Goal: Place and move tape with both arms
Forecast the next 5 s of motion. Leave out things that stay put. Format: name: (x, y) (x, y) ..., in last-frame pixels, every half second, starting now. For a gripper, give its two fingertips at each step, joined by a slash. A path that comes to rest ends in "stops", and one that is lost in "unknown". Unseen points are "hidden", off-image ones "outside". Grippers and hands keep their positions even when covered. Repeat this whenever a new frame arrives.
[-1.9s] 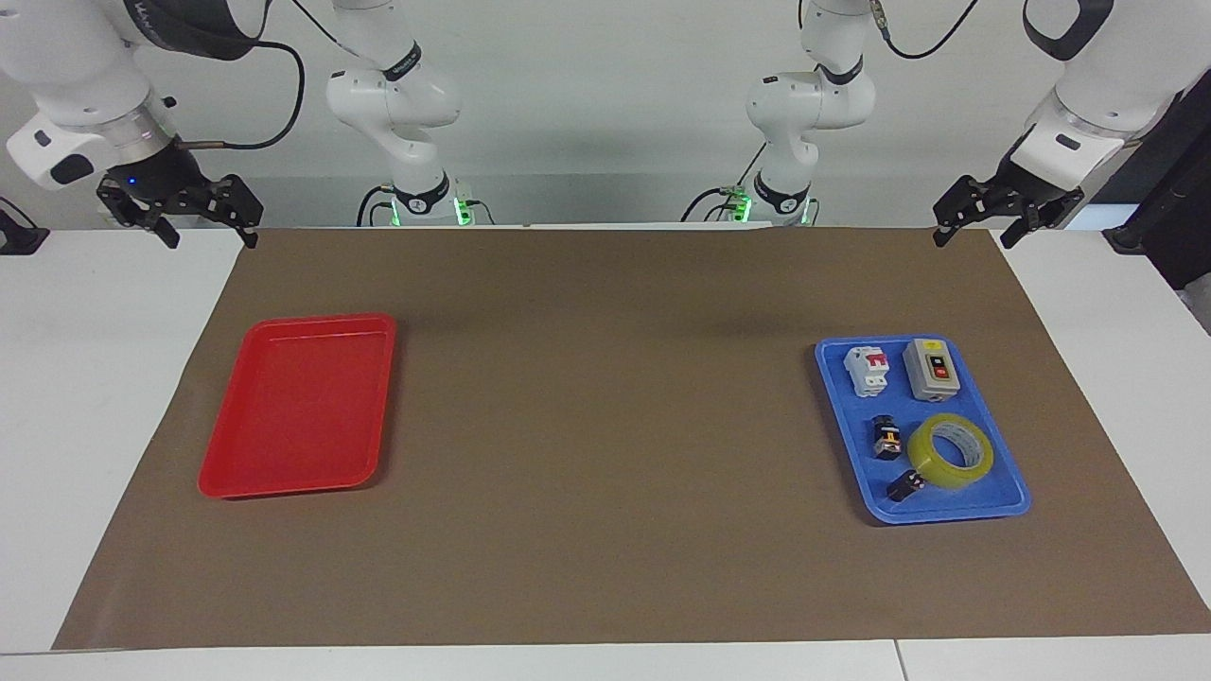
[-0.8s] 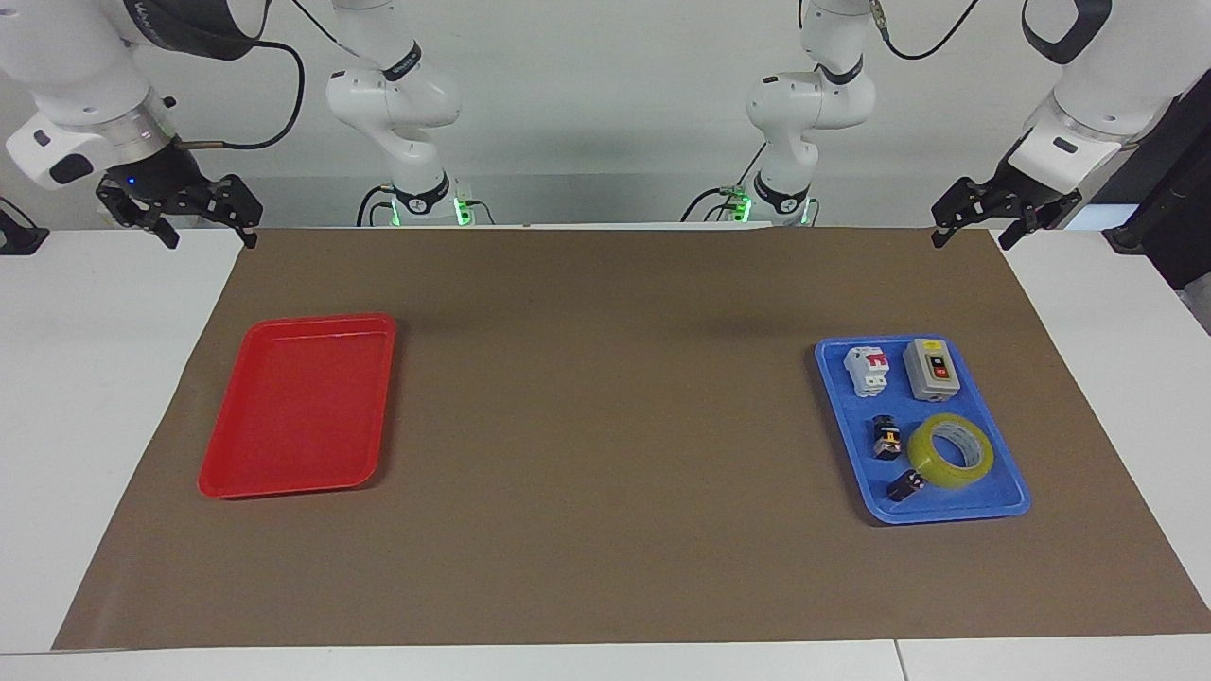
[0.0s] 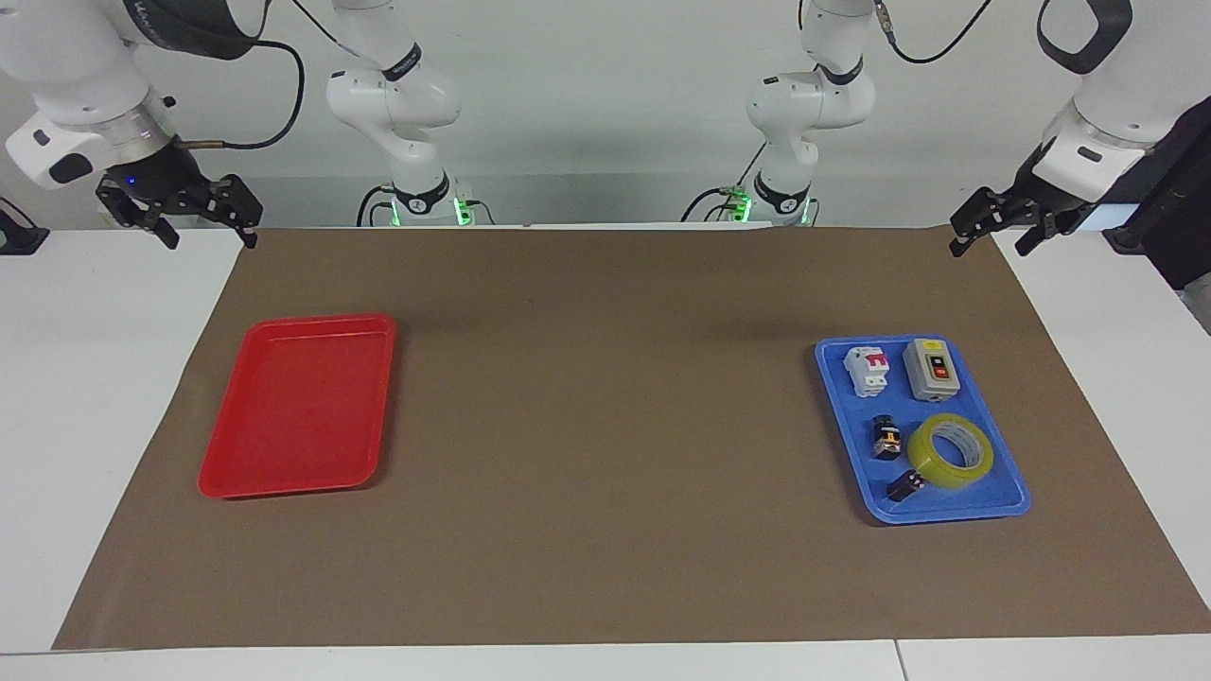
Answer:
yellow tape roll: (950, 450) (950, 450) (950, 450) (950, 450) (949, 449) (945, 444) (970, 406) (855, 390) (731, 392) (622, 397) (606, 393)
robot's left gripper: (962, 250)/(1023, 248) (970, 313)/(1022, 298) (978, 398)/(1018, 374) (966, 424)/(998, 396) (953, 444)/(982, 415) (953, 438)/(960, 430) (985, 404)/(993, 399) (880, 388)/(891, 385) (738, 395)/(750, 394) (642, 400)/(654, 398) (621, 397)/(632, 395)

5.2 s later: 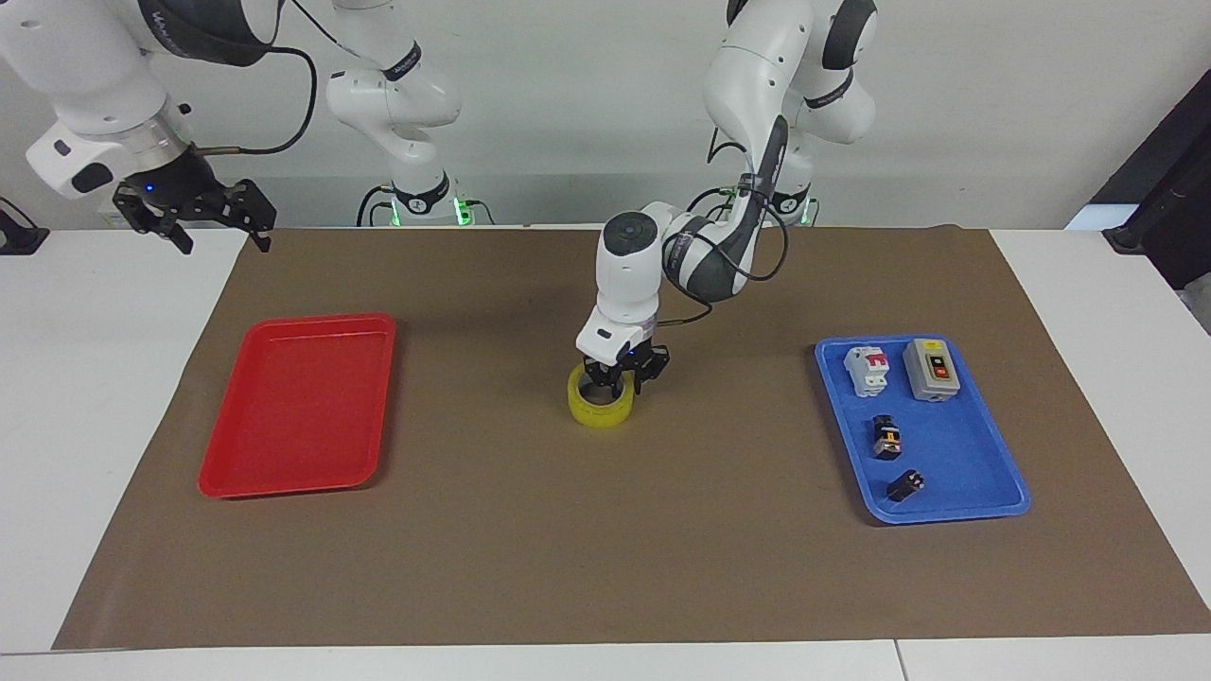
yellow tape roll: (600, 392) (600, 392) (600, 392) (600, 392) (600, 392) (592, 390) (535, 382) (357, 360) (290, 367) (309, 384) (314, 393)
robot's left gripper: (615, 397)/(635, 394) (663, 368)/(716, 359) (811, 344)/(868, 335) (917, 296)/(975, 290) (941, 270)/(1002, 266) (935, 261)/(996, 258) stops
robot's right gripper: (190, 247)/(262, 246) (284, 268)/(354, 261) (486, 346)/(546, 339) (537, 372)/(589, 366) (542, 392)/(588, 387) (560, 393)/(578, 391) (507, 390)/(519, 389) (301, 372)/(314, 368) (256, 385)/(269, 380) (275, 400)/(288, 396) (264, 407)/(297, 396)

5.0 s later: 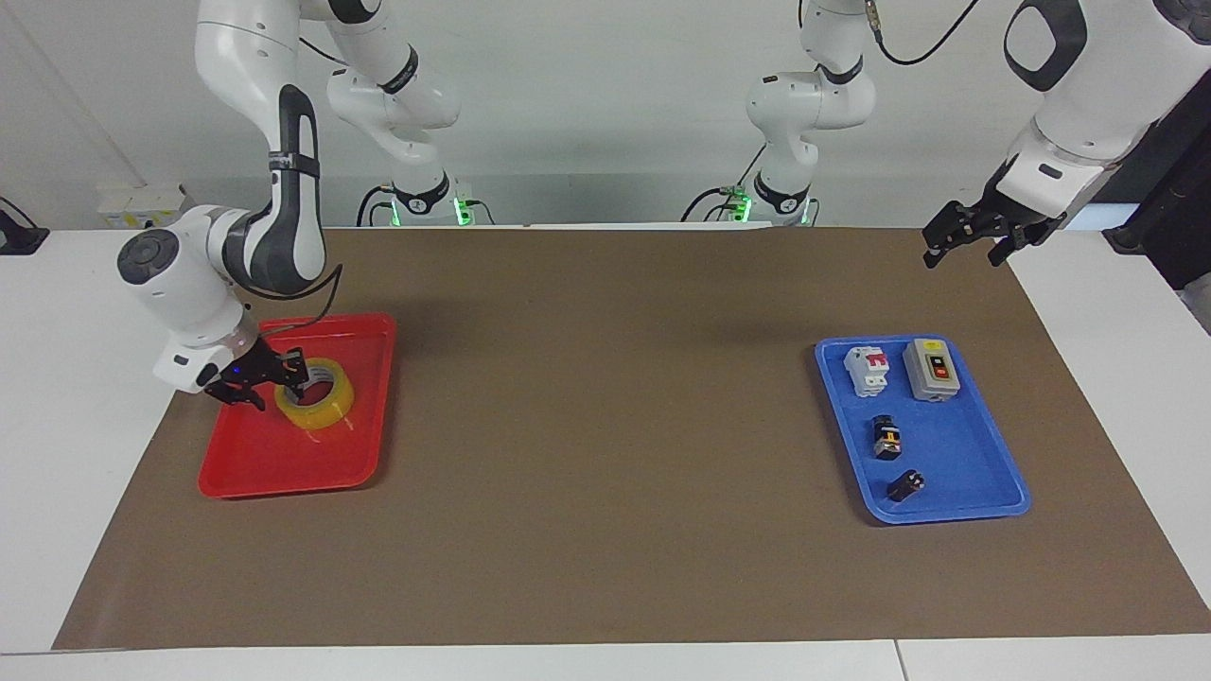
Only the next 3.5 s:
robot's right gripper: (262, 406)/(297, 395) (206, 349)/(270, 334) (181, 273)/(248, 267) (189, 259)/(256, 254) (175, 256)/(245, 252) (188, 258)/(258, 253) (183, 263)/(254, 258) (186, 270)/(259, 265)

